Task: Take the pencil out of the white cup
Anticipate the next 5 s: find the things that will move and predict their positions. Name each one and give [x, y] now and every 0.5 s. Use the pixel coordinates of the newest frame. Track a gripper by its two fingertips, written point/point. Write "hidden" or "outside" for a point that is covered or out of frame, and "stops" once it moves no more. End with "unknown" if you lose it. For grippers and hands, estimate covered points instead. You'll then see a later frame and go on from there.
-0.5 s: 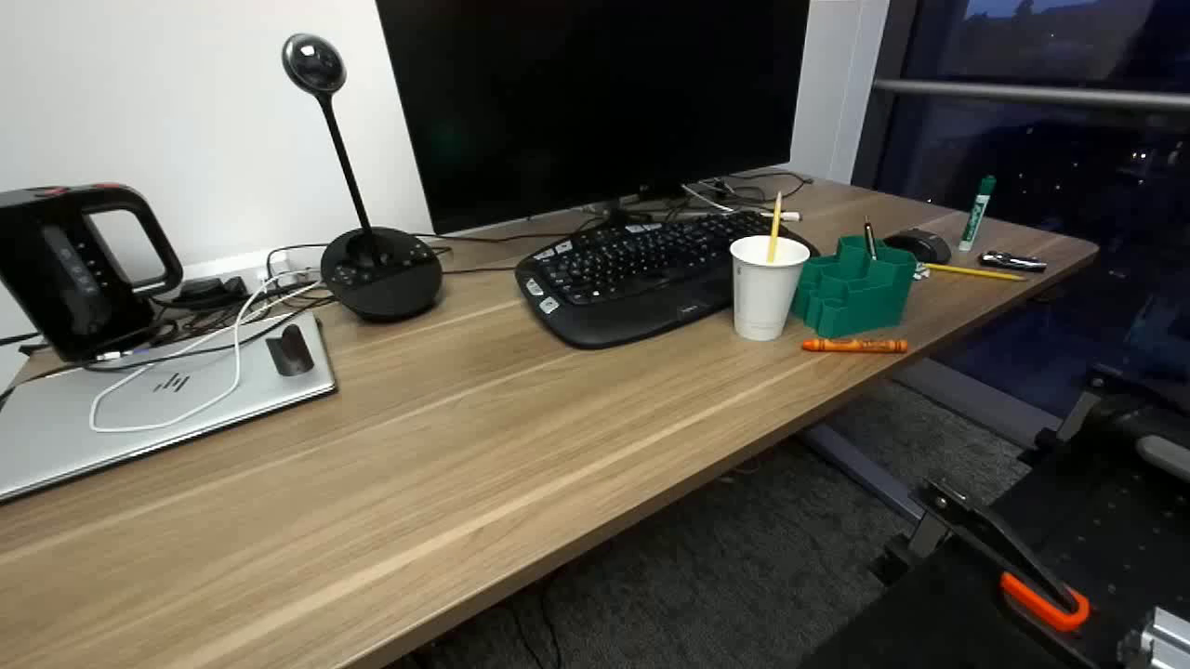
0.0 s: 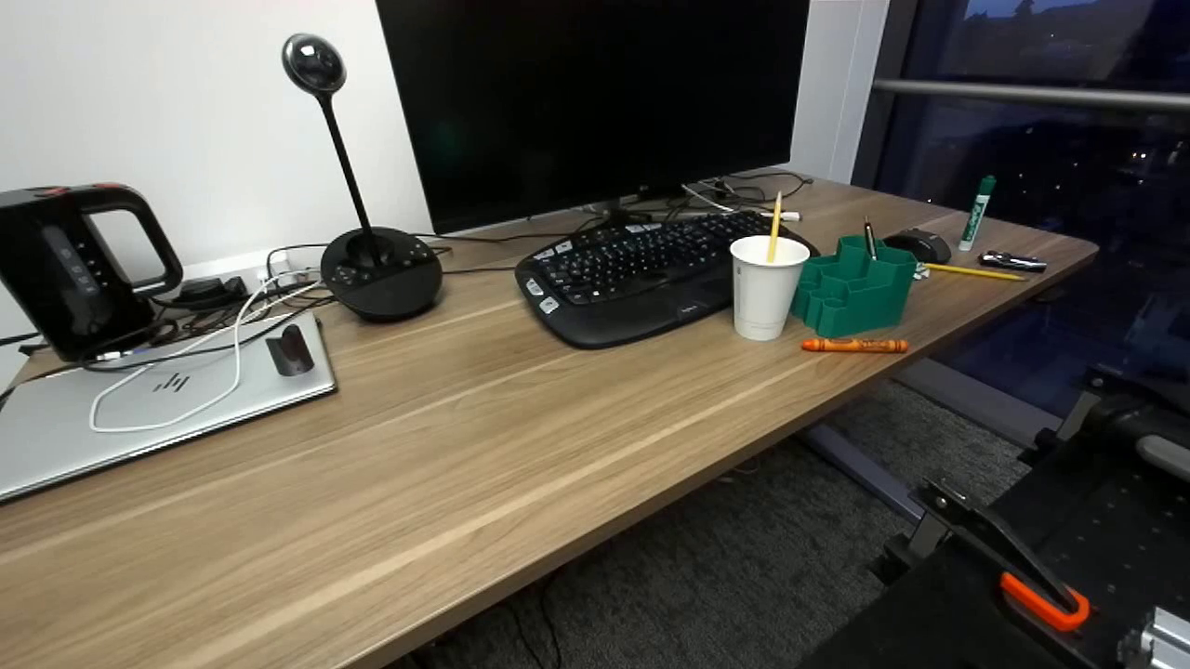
yellow pencil: [770, 262] [770, 262] [770, 262] [770, 262] [770, 262] [770, 262] [770, 262] [767, 247] [763, 220] [736, 171] [780, 250]
gripper: outside outside outside/[1056, 12] [920, 98]/[828, 96] [841, 154]/[761, 157] [807, 200]/[734, 203] [785, 220]/[730, 223] [773, 222]/[758, 223] [773, 181]/[766, 181] [740, 107]/[732, 107] [769, 178]/[761, 178]

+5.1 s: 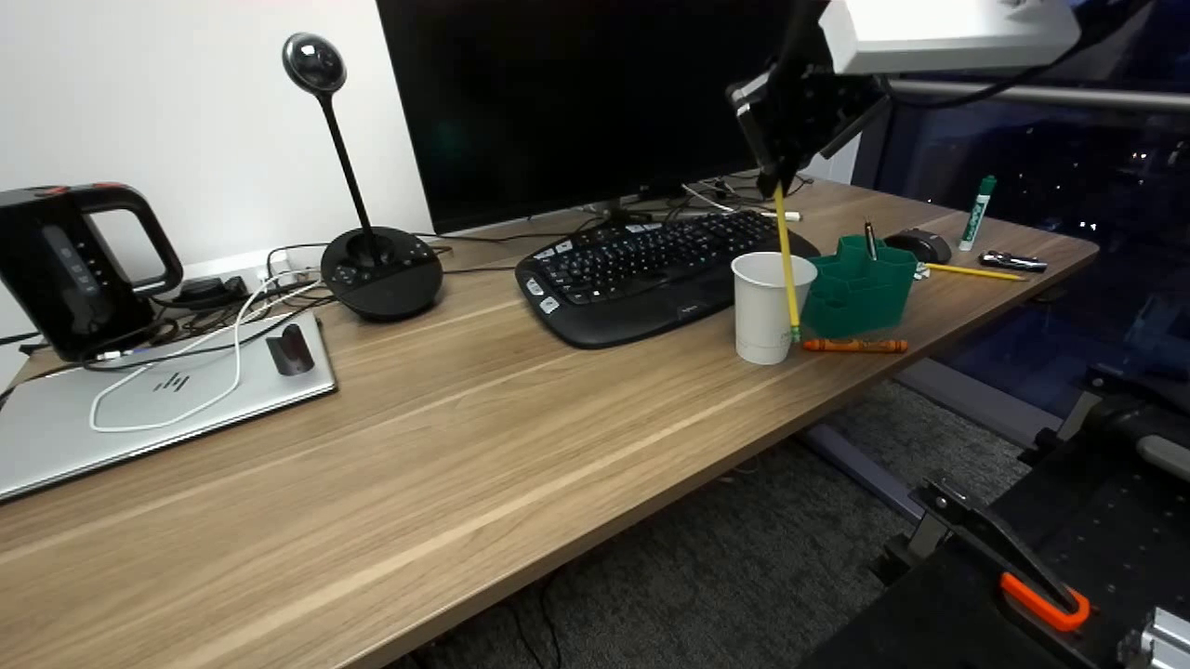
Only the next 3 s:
yellow pencil: [786, 262] [787, 285] [788, 307] [759, 322] [725, 335] [729, 359] [740, 375]
gripper: [774, 187]/[766, 188] [778, 209]/[771, 213] [764, 240]/[759, 243] [741, 250]/[736, 254] [719, 273]/[712, 277] [730, 305]/[695, 328] [781, 304]/[723, 333]

